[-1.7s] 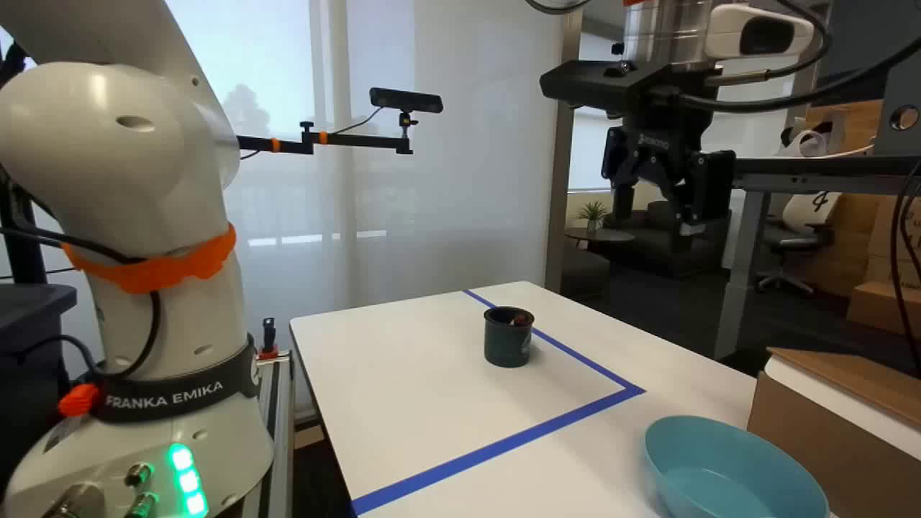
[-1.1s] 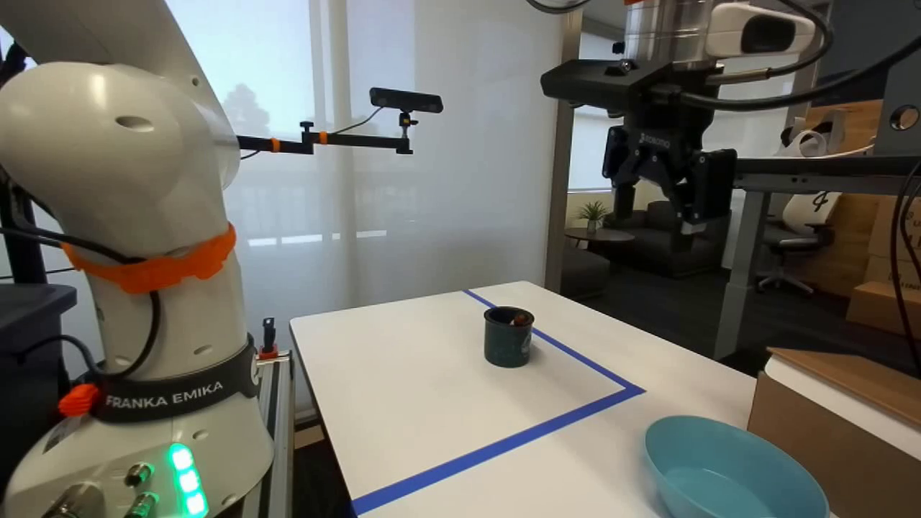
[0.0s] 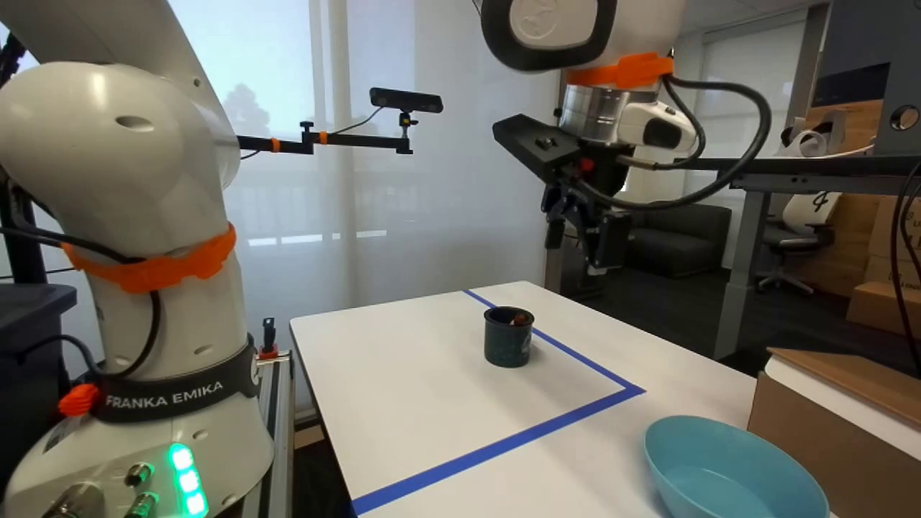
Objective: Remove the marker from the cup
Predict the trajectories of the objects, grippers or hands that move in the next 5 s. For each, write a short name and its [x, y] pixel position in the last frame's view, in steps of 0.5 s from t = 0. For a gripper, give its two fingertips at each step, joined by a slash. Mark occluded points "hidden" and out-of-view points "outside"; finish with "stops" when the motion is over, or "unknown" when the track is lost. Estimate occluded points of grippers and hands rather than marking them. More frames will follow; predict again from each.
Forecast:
gripper: [584, 287]/[552, 251] [544, 310]/[521, 273] [543, 332]/[520, 297] [534, 327]/[512, 293] [535, 316]/[517, 280] [533, 318]/[516, 282] [530, 324]/[514, 287] [533, 330]/[518, 293] [529, 333]/[517, 304] stops

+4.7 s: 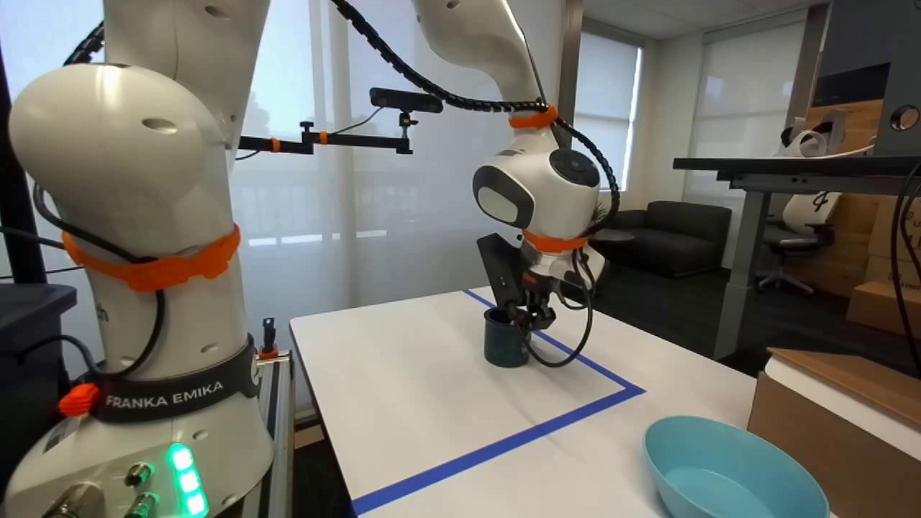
gripper: [528, 329]/[520, 306] [528, 327]/[519, 305] [526, 326]/[519, 309] [525, 325]/[518, 308] [525, 324]/[518, 306] [528, 324]/[517, 301] [525, 320]/[518, 305] [523, 318]/[518, 307] stops

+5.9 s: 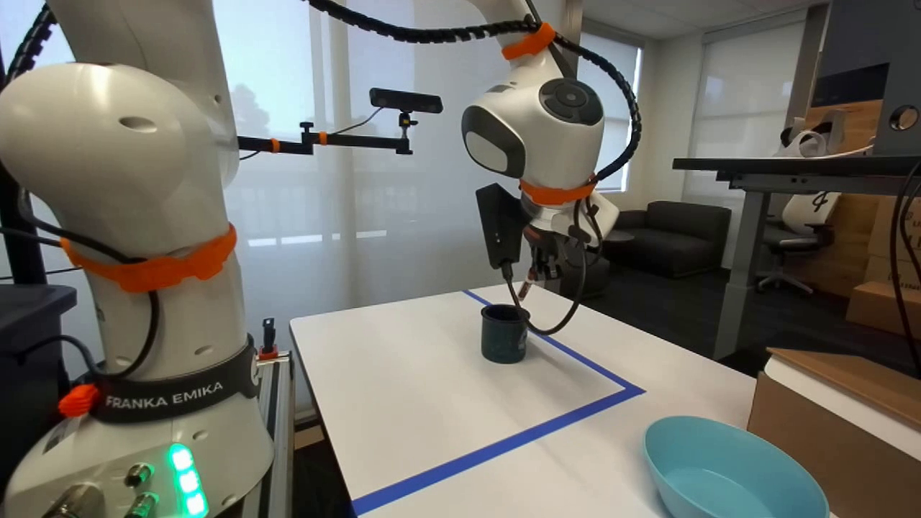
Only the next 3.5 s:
red marker: [527, 285] [541, 307] [554, 329] [569, 350] [582, 364] stops
gripper: [538, 279]/[536, 270] [573, 278]/[571, 268] [586, 316]/[584, 306] [587, 354]/[585, 344] [594, 365]/[591, 346] [592, 383]/[583, 340] [597, 369]/[586, 327] [588, 359]/[578, 318]

